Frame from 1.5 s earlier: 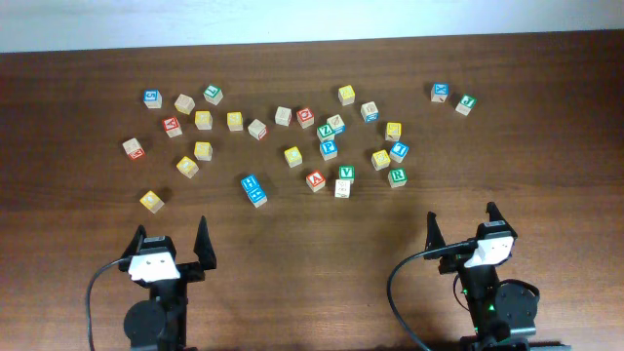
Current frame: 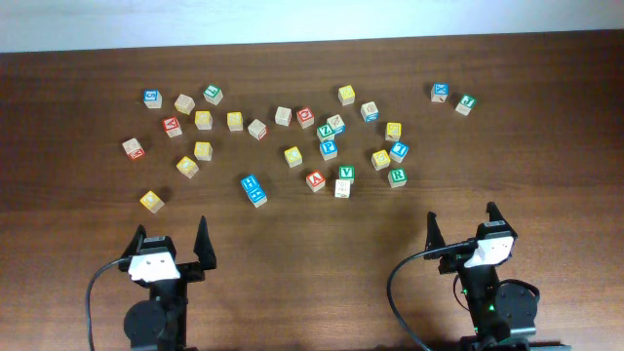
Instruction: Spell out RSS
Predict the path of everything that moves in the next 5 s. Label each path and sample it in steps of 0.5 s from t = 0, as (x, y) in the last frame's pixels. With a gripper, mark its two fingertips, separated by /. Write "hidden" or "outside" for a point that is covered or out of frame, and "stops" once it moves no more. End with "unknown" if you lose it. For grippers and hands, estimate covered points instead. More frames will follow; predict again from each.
robot's left gripper: (143, 227)/(196, 220) (158, 208)/(220, 223) (184, 140)/(237, 162) (209, 162)/(257, 160) (251, 184)/(299, 182) (255, 185)/(303, 182) (255, 163)/(301, 155) (277, 175)/(322, 170) (137, 179)/(180, 146) (129, 181)/(173, 148) (129, 181)/(173, 148)
robot's right gripper: (432, 214)/(482, 207) (432, 213)/(482, 208) (433, 213)/(483, 208) (433, 213)/(483, 208) (433, 213)/(483, 208) (433, 213)/(483, 208) (433, 213)/(483, 208) (433, 213)/(483, 208) (433, 213)/(484, 208) (409, 250)/(441, 207) (392, 135)/(431, 136)

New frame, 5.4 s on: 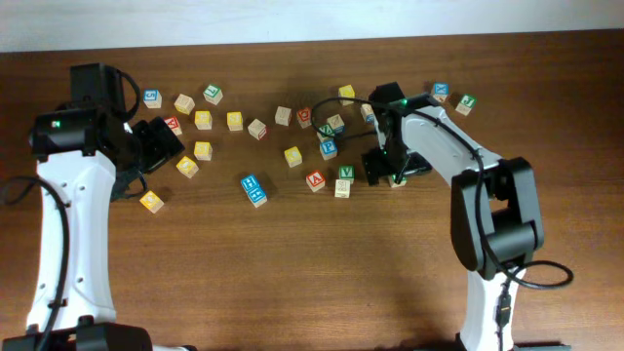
green R block: (397, 178) (393, 179) (388, 188) (388, 189) hidden (387, 196) (378, 201) (316, 221) (302, 228) stops
robot's right gripper: (375, 181)/(410, 174) (382, 181)/(396, 178) (381, 178)/(393, 176) (373, 190)/(398, 187) (370, 196)/(387, 184) (377, 199)/(389, 194) (376, 203)/(382, 202) (295, 216)/(302, 215) (297, 234)/(305, 233) (295, 227)/(309, 227) (290, 237)/(305, 235)

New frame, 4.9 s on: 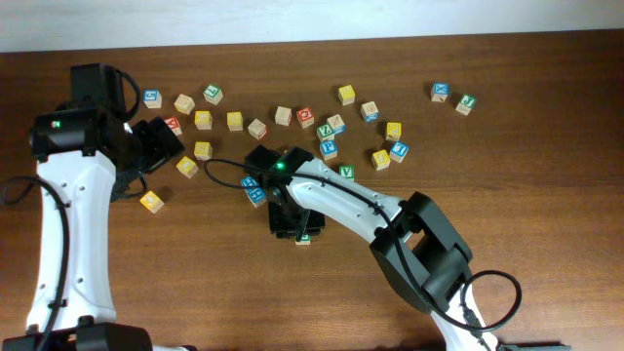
yellow S block: (203, 151) (203, 151) (203, 151) (203, 151) (203, 151) (203, 151) (203, 151) (205, 151) (210, 151) (215, 151) (253, 171)
robot's left gripper: (129, 181)/(173, 148) (129, 181)/(173, 148) (129, 181)/(173, 148) (129, 181)/(173, 148) (132, 180)/(176, 147) (187, 140)/(237, 127) (173, 123)/(220, 124) (188, 150)/(219, 154) (197, 148)/(216, 151) (202, 150)/(210, 151) (253, 156)/(260, 155)
robot's right gripper: (289, 236)/(305, 234) (297, 224)/(304, 223) (295, 226)/(305, 225) (289, 198)/(315, 196) (470, 91)/(520, 111) (479, 92)/(529, 112) stops

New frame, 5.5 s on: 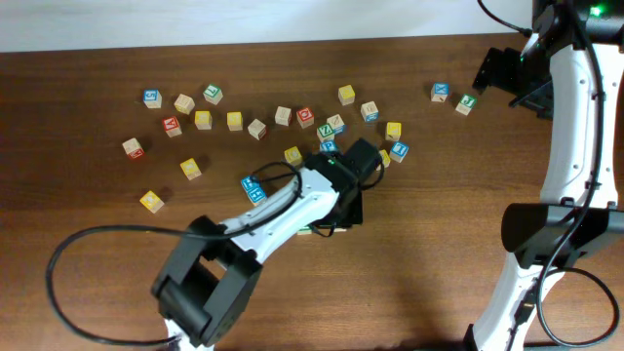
robot's left gripper: (333, 220)/(342, 219) (324, 221)/(332, 221) (318, 222)/(334, 220) (302, 181)/(320, 179) (97, 139)/(124, 124) (107, 140)/(139, 120) (220, 107)/(247, 101) (221, 121)/(241, 117) (224, 125)/(238, 123) (223, 126)/(234, 125) (326, 192)/(337, 191)

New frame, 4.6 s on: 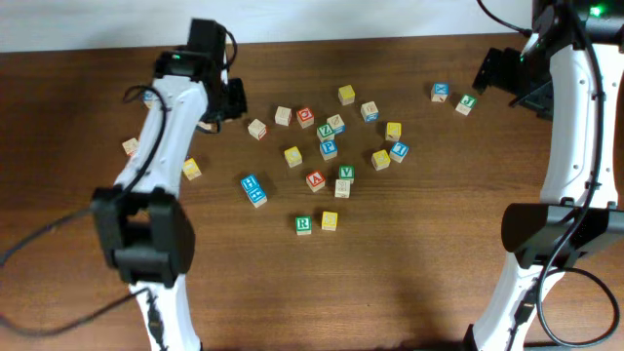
robot's left gripper: (226, 114)/(236, 112) (352, 214)/(362, 214) (343, 216)/(355, 216) (342, 223)/(361, 223) (264, 160)/(298, 149) (211, 205)/(226, 199) (243, 207)/(245, 206) (264, 219)/(264, 219) (283, 228)/(283, 228) (294, 225)/(294, 225) (295, 227)/(295, 227)
robot's right gripper: (479, 91)/(529, 112) (479, 92)/(529, 112) (479, 92)/(529, 112) (479, 92)/(529, 112) (479, 92)/(529, 112) (426, 128)/(466, 137) (429, 198)/(466, 202) (392, 208)/(393, 208) (368, 210)/(368, 210) (355, 214)/(356, 214) (354, 221)/(355, 222)

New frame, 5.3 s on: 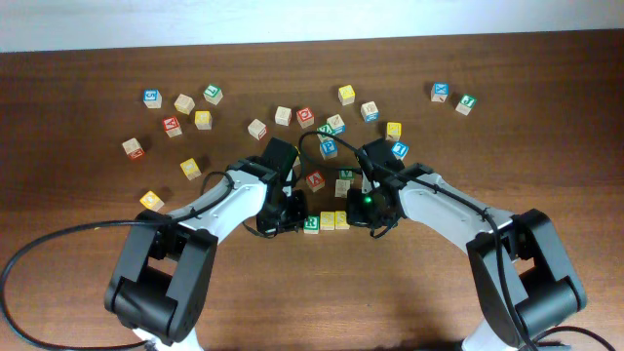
robot's left gripper: (298, 226)/(298, 226) (297, 229)/(297, 229) (202, 192)/(202, 192) (187, 198)/(187, 198) (187, 198)/(187, 198) (187, 198)/(187, 198) (190, 198)/(190, 198) (196, 197)/(196, 197) (196, 197)/(196, 197) (196, 197)/(196, 197) (226, 202)/(226, 202)
robot's right gripper: (352, 220)/(354, 220) (353, 222)/(355, 222) (342, 182)/(343, 182) (321, 205)/(321, 205) (319, 210)/(319, 210) (320, 212)/(320, 212) (338, 204)/(339, 204) (340, 209)/(341, 209) (338, 211)/(339, 211) (337, 212)/(337, 212) (364, 220)/(367, 220)

